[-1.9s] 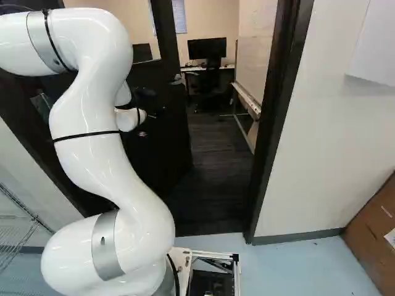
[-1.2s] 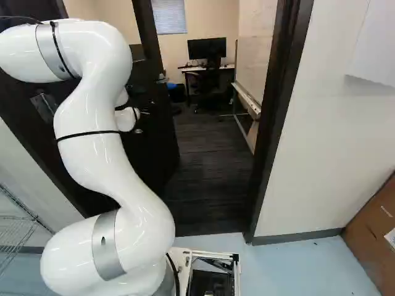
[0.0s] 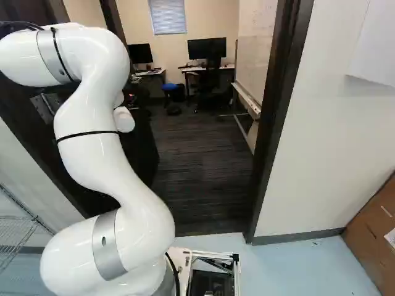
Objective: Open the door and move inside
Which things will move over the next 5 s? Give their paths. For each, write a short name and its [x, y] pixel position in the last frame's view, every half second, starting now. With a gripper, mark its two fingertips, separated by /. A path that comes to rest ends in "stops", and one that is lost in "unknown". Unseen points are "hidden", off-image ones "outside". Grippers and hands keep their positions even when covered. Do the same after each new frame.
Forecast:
dark door with glass window: [102, 92] [97, 91] [95, 91] [93, 91] stops
black robot gripper: [132, 95]/[109, 96] [129, 96]/[105, 96] [134, 96]/[108, 97] [138, 96]/[111, 97] [143, 97]/[115, 98] [151, 98]/[120, 98] [157, 99]/[125, 99] [162, 100]/[129, 100] [172, 105]/[137, 105] [182, 113]/[143, 112] [189, 125]/[148, 123]

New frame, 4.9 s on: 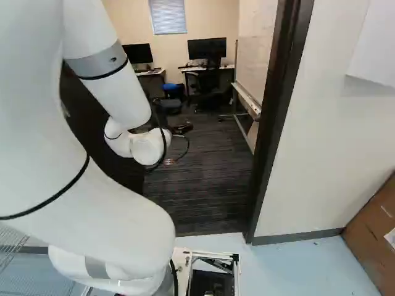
dark door with glass window: [91, 91] [91, 91] [91, 91] [90, 93] [87, 96] [84, 99] [83, 105] [82, 115] [78, 125] [72, 135] [67, 145]
black robot gripper: [188, 123]/[147, 121] [194, 133]/[151, 131] [196, 138]/[152, 136] stops

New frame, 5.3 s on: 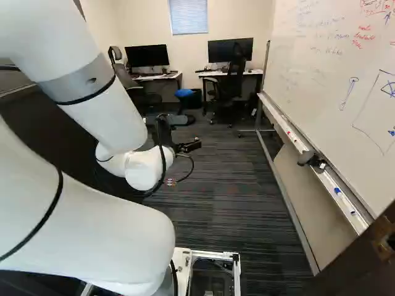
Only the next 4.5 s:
dark door with glass window: [65, 151] [61, 159] [56, 167] [51, 176] [45, 188] [38, 214] [33, 236] [27, 258] [19, 270] [10, 280]

